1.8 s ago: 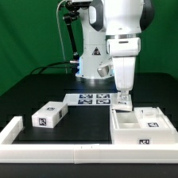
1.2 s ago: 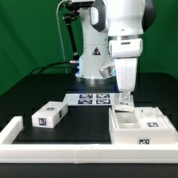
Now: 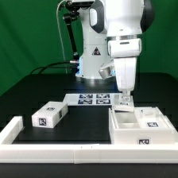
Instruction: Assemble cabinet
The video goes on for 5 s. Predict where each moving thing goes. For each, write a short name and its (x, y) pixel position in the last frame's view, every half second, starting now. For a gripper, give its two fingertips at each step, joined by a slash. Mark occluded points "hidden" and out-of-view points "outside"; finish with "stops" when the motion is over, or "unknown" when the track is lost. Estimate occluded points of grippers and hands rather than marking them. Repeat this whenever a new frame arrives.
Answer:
white cabinet door: (123, 102) (123, 102) (122, 103) (122, 103) (122, 103) (121, 104) (122, 105) (123, 108) (125, 113) (126, 115) (127, 117)
gripper: (127, 100)/(127, 100) (127, 100)/(127, 99) (126, 101)/(126, 100) (125, 101)/(125, 101) (125, 101)/(125, 101) (124, 102)/(124, 102) (125, 103)/(124, 102) (126, 107)/(126, 106) (127, 110)/(127, 109) (128, 112)/(128, 111) (131, 118)/(130, 117)

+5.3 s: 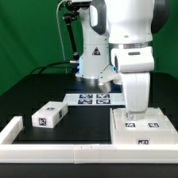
gripper: (131, 119)/(131, 117) (130, 121)/(129, 115) (129, 121)/(128, 109) (124, 101)/(128, 94) (121, 100)/(131, 94) (119, 98)/(141, 92) (118, 98)/(147, 93) (119, 101)/(150, 96) (117, 111)/(148, 107) (117, 116)/(148, 111) (115, 120)/(146, 115)

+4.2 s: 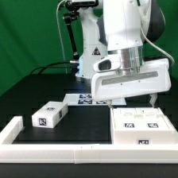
white cabinet door: (127, 119) (127, 119) (127, 119) (127, 119) (126, 118) (124, 115) (123, 110) (124, 110) (126, 111) (129, 115) (130, 122)
white cabinet door: (150, 119) (150, 119) (150, 119) (150, 119) (149, 118) (146, 115) (145, 109) (146, 109) (150, 110) (154, 115) (156, 122)
white cabinet body: (141, 127) (141, 127) (141, 127) (141, 127) (140, 126) (137, 124) (135, 117) (136, 115) (138, 113) (141, 114) (143, 117)
gripper: (118, 115)/(148, 110) (117, 116)/(148, 111) (116, 123)/(146, 119) (120, 126)/(145, 122) (128, 124)/(135, 123) (127, 121)/(127, 121) (125, 100)/(125, 100) (127, 89)/(127, 89) (128, 86)/(128, 86) (131, 78)/(131, 78) (131, 77)/(133, 77)

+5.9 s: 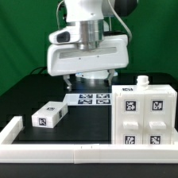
white cabinet top block: (50, 114) (50, 114) (50, 114) (50, 114) (50, 114) (51, 114) (52, 115) (65, 105) (87, 89) (109, 72) (113, 70)
gripper: (72, 91)/(102, 87) (61, 91)/(91, 87) (48, 92)/(77, 92) (48, 93)/(73, 94) (37, 102)/(64, 103) (38, 109)/(65, 110) (41, 114)/(63, 115) (45, 114)/(64, 115) (69, 93)/(89, 93) (98, 73)/(121, 72) (103, 71)/(126, 70)

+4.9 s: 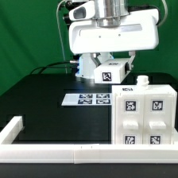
white cabinet top block: (112, 71) (116, 66) (124, 62) (131, 68) (140, 71) (142, 74) (143, 76) (143, 77) stops
gripper: (103, 71)/(126, 70) (107, 65)/(131, 64) (112, 63)/(138, 61) (119, 69)/(146, 67) (124, 71)/(152, 69) (128, 73)/(156, 70) (126, 79)/(154, 77) (127, 79)/(155, 77) (127, 79)/(155, 77) (130, 79)/(157, 78) (135, 78)/(156, 78)

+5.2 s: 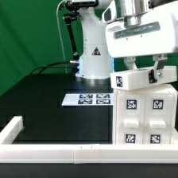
gripper: (136, 78)/(155, 78) (142, 78)/(150, 80) (148, 77)/(146, 81) (151, 76)/(144, 81) (156, 62)/(147, 65) (148, 62)/(157, 63) (140, 65)/(167, 61) (132, 66)/(172, 59) (131, 66)/(171, 58) (136, 67)/(163, 61) (133, 76)/(149, 69)

